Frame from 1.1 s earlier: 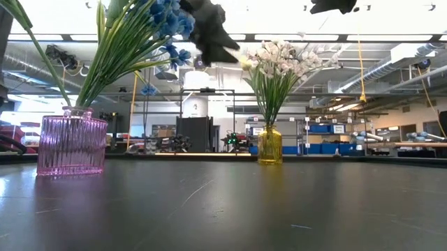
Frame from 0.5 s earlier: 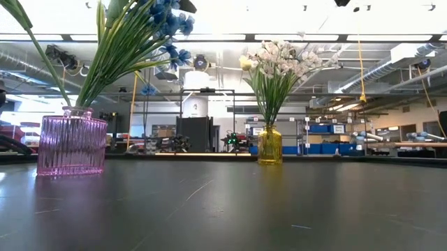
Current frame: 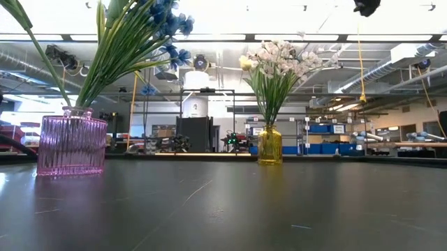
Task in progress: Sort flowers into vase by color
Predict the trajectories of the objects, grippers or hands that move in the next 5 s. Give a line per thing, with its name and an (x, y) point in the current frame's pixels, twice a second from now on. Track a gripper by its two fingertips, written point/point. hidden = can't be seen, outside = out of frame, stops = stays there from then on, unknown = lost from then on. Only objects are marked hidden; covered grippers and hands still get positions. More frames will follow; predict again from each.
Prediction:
left gripper: outside outside (126, 17)/(133, 31) (123, 44)/(130, 57) (118, 58)/(125, 71) (117, 61)/(123, 74) (119, 77)/(126, 90) stops
right gripper: outside outside (376, 0)/(365, 13) (388, 0)/(377, 8) (371, 12)/(360, 25) (350, 48)/(343, 59) (346, 68)/(341, 77) stops

